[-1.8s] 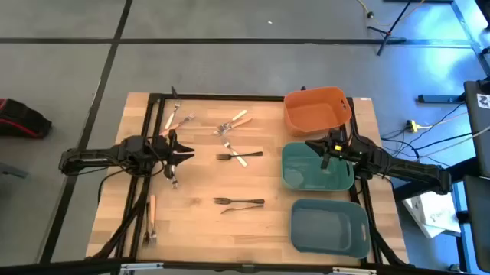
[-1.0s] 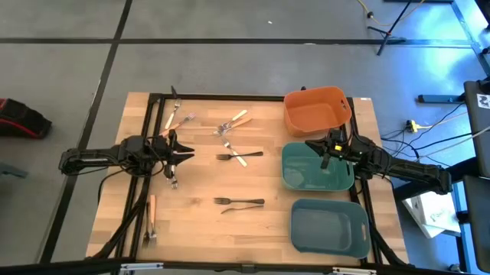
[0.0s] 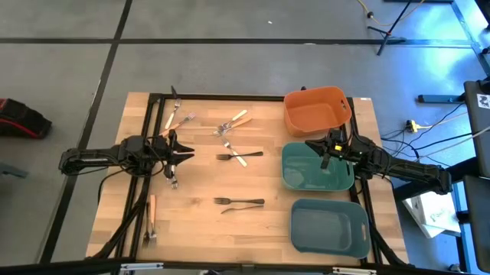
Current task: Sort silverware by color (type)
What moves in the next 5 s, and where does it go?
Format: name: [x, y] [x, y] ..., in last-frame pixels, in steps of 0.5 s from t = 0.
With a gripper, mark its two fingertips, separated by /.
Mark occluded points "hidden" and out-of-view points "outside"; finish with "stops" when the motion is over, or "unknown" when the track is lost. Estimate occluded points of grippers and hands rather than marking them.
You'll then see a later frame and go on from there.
robot's left gripper: [194, 151]/[194, 155] [194, 151]/[194, 155] [193, 147]/[193, 151] [187, 136]/[188, 140] stops
robot's right gripper: [306, 142]/[306, 142] [306, 142]/[306, 142] [307, 138]/[307, 138] [310, 131]/[310, 131] [290, 119]/[290, 119] [255, 110]/[255, 110] [242, 127]/[243, 124] [239, 152]/[240, 145] [242, 157]/[242, 150] stops

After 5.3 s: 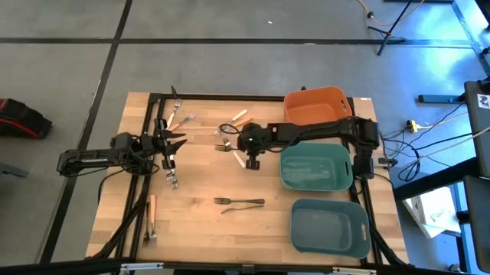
black fork: [238, 149] [254, 135] [283, 119] [303, 107] [310, 106] [310, 112] [309, 117] [309, 119] hidden hidden [309, 119]
robot's right gripper: [241, 150]/[241, 150] [261, 136]/[261, 136] [289, 120]/[289, 120] [308, 108]/[308, 108] [316, 109]/[316, 109] [316, 115]/[316, 115] [314, 116]/[318, 111] [296, 108]/[300, 102] [273, 127]/[275, 119] [259, 149]/[260, 142] [248, 168]/[248, 160]

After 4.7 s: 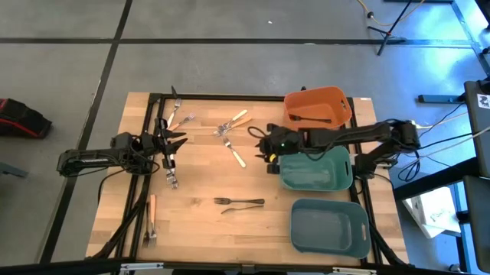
black fork: [239, 201] [239, 201] [239, 201] [239, 201] [239, 201] [239, 200] [238, 198] [243, 183] [252, 161] [268, 137] [288, 116]
robot's right gripper: [255, 156]/[256, 148] [245, 180]/[244, 172] [240, 200]/[239, 192] [239, 202]/[239, 194] [241, 203]/[241, 195] [241, 199]/[241, 199] [239, 198]/[239, 198] [243, 183]/[243, 183] [253, 163]/[253, 163] [270, 138]/[270, 138] [288, 120]/[288, 120]

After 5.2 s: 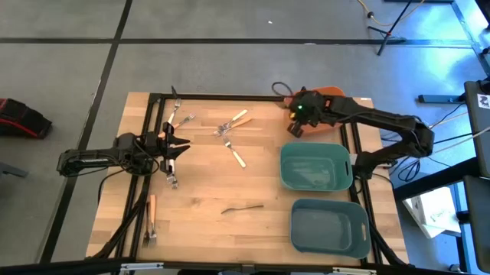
black fork: [297, 109] [302, 113] [307, 116] [312, 119] hidden [312, 119] stops
robot's right gripper: [296, 114]/[296, 114] [310, 111]/[310, 111] [309, 112]/[310, 112] [305, 109]/[308, 105] [276, 121]/[278, 117] [255, 150]/[256, 146] [241, 188]/[240, 182] [237, 203]/[235, 190] [240, 212]/[238, 203] [240, 211]/[239, 206] [241, 210]/[240, 207]

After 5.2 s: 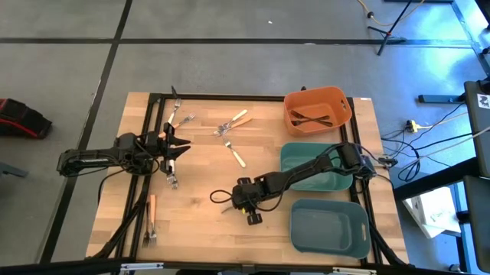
black fork: [242, 206] [255, 177] [268, 147] [282, 123] [300, 119] [314, 116] hidden hidden [316, 118] stops
robot's left gripper: [190, 142]/[190, 146] [190, 142]/[190, 146] [191, 143]/[191, 147] [192, 144]/[191, 148] [193, 147]/[192, 151] [193, 148]/[192, 152] [193, 148]/[192, 152] [209, 152]/[209, 156] [197, 178]/[198, 181] [164, 209]/[166, 212] [148, 218]/[149, 222]
robot's right gripper: [240, 207]/[240, 207] [242, 199]/[242, 199] [258, 156]/[258, 156] [282, 118]/[282, 117] [299, 106]/[299, 106] [307, 112]/[308, 112] [292, 111]/[296, 106] [261, 129]/[263, 120] [252, 150]/[252, 141] [251, 178]/[249, 170] [251, 178]/[249, 169]

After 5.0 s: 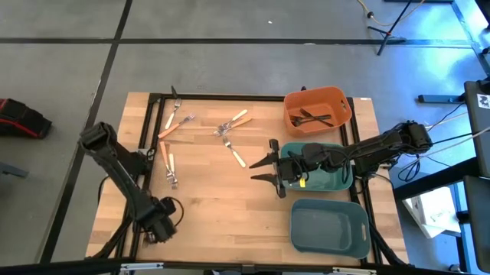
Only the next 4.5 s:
black fork: [147, 225] [147, 225] [147, 225] [148, 226] [152, 227] [155, 227] [156, 225] [157, 218] [167, 220] [189, 218]
wooden-handled fork: [153, 218] [153, 218] [154, 218] [157, 218] [160, 217] [163, 216] [169, 216] stops
robot's left gripper: [148, 218]/[149, 222] [148, 219]/[149, 223] [156, 218]/[156, 221] [143, 220]/[146, 224] [144, 221]/[149, 226] [150, 228]/[151, 230] [150, 228]/[150, 229] [153, 221]/[153, 221] [165, 223]/[166, 223] [191, 218]/[191, 219]

